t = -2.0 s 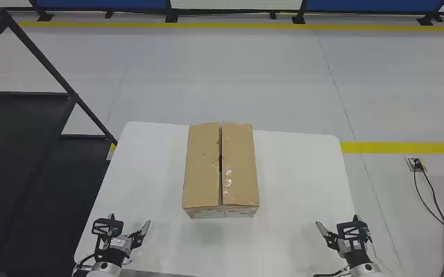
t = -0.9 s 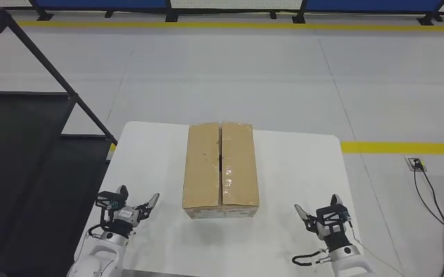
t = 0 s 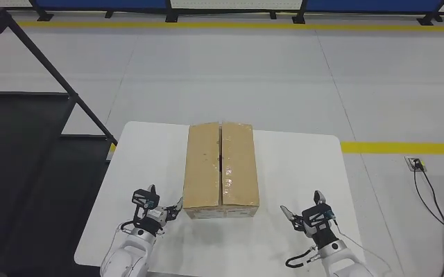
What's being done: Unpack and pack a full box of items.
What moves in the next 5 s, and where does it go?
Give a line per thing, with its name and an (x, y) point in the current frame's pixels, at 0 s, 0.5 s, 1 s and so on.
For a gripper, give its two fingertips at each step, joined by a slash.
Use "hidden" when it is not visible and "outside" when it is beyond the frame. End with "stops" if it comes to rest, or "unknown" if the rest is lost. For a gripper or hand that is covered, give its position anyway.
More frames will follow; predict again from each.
brown cardboard box: (221, 172) (225, 172) (230, 172) (233, 172) (235, 171) (237, 169) (240, 168) (241, 167) stops
robot's left gripper: (150, 186)/(187, 199) (161, 186)/(198, 202) (177, 187)/(212, 207) (192, 193)/(223, 221) (195, 191)/(226, 219) (206, 188)/(238, 217) (219, 188)/(250, 219) (183, 179)/(219, 203) (121, 176)/(161, 182) (120, 176)/(160, 179) (122, 173)/(161, 175)
robot's right gripper: (279, 208)/(318, 191) (278, 212)/(317, 193) (283, 215)/(322, 196) (287, 214)/(326, 197) (291, 214)/(330, 198) (298, 217)/(338, 202) (302, 218)/(343, 205) (295, 218)/(335, 203) (263, 228)/(299, 201) (249, 221)/(285, 197) (257, 212)/(295, 193)

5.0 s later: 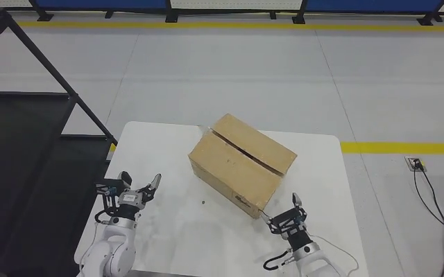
brown cardboard box: (242, 165) (243, 163) (245, 162) (248, 161) (248, 161) (248, 161) (250, 161) stops
robot's left gripper: (122, 173)/(161, 175) (127, 171)/(166, 174) (136, 166)/(174, 170) (145, 164)/(182, 173) (148, 157)/(184, 161) (165, 151)/(200, 158) (172, 154)/(205, 164) (177, 159)/(209, 172) (160, 159)/(193, 166) (147, 163)/(181, 168) (146, 164)/(180, 169)
robot's right gripper: (257, 212)/(295, 193) (255, 212)/(292, 192) (265, 204)/(304, 188) (283, 198)/(323, 187) (285, 213)/(323, 191) (296, 206)/(329, 188) (305, 189)/(322, 175) (311, 185)/(326, 167) (311, 171)/(320, 160) (301, 162)/(302, 157) (293, 165)/(293, 161)

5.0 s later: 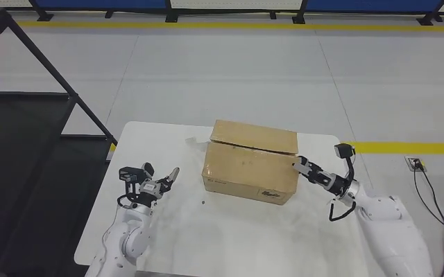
brown cardboard box: (252, 163) (252, 163) (247, 167) (241, 174) (240, 178) (240, 181) (241, 183) stops
robot's left gripper: (146, 164)/(180, 169) (145, 165)/(178, 170) (145, 164)/(179, 169) (140, 163)/(174, 166) (142, 164)/(175, 167) (155, 169)/(187, 180) (165, 174)/(195, 191) (167, 177)/(196, 196) (159, 165)/(192, 179) (169, 157)/(200, 170) (154, 153)/(188, 160)
robot's right gripper: (293, 165)/(293, 161) (284, 169)/(284, 168) (277, 177)/(277, 177) (267, 187)/(267, 187) (266, 197)/(266, 197) (285, 210)/(277, 188) (310, 203)/(299, 179) (317, 200)/(306, 177) (321, 201)/(310, 177) (328, 204)/(317, 180) (324, 201)/(313, 178)

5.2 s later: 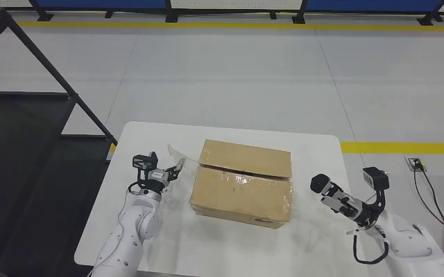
robot's left gripper: (151, 153)/(186, 160) (141, 161)/(176, 166) (136, 172)/(171, 178) (140, 176)/(174, 184) (133, 173)/(168, 177) (124, 177)/(160, 177) (132, 176)/(166, 182) (143, 162)/(176, 172) (129, 164)/(165, 164) (118, 174)/(154, 171) (116, 166)/(154, 167)
robot's right gripper: (324, 201)/(313, 178) (326, 202)/(314, 179) (321, 202)/(310, 179) (320, 202)/(309, 179) (321, 202)/(310, 180) (319, 200)/(309, 178) (317, 199)/(306, 177) (320, 201)/(309, 179) (320, 201)/(309, 179) (314, 199)/(306, 177) (304, 193)/(298, 180)

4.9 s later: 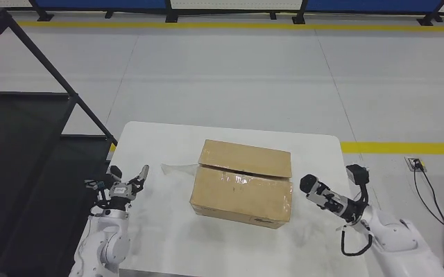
brown cardboard box: (243, 184) (243, 184) (242, 185) (241, 189) (241, 194) (241, 195) (241, 195) (241, 186) stops
robot's left gripper: (112, 167)/(149, 166) (128, 163)/(165, 169) (145, 163)/(181, 182) (166, 184)/(193, 218) (168, 185)/(196, 217) (168, 185)/(196, 217) (168, 185)/(196, 217) (168, 185)/(196, 217) (168, 185)/(196, 217) (157, 180)/(188, 208) (149, 177)/(183, 195)
robot's right gripper: (309, 196)/(302, 179) (301, 194)/(288, 184) (297, 223)/(278, 204) (291, 260)/(277, 229) (313, 220)/(285, 203) (289, 179)/(276, 188) (291, 152)/(278, 163) (273, 120)/(278, 134) (266, 120)/(277, 137) (266, 118)/(270, 134) (255, 146)/(253, 157)

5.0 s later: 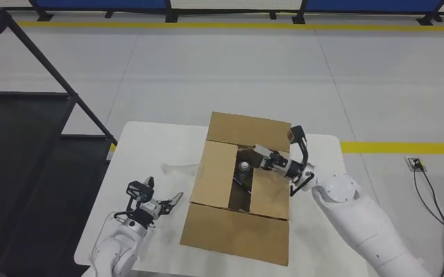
robot's left gripper: (149, 177)/(183, 195) (153, 177)/(187, 195) (163, 179)/(196, 201) (166, 181)/(198, 204) (161, 179)/(195, 196) (162, 180)/(197, 199) (153, 179)/(190, 200) (164, 181)/(200, 210) (161, 174)/(199, 197) (143, 173)/(182, 189) (133, 180)/(173, 194)
robot's right gripper: (255, 146)/(253, 157) (248, 154)/(248, 164) (235, 163)/(241, 174) (227, 164)/(238, 176) (223, 164)/(235, 176) (223, 165)/(233, 177) (224, 158)/(229, 171) (211, 151)/(214, 162) (200, 154)/(203, 163) (210, 155)/(209, 161) (233, 159)/(226, 162)

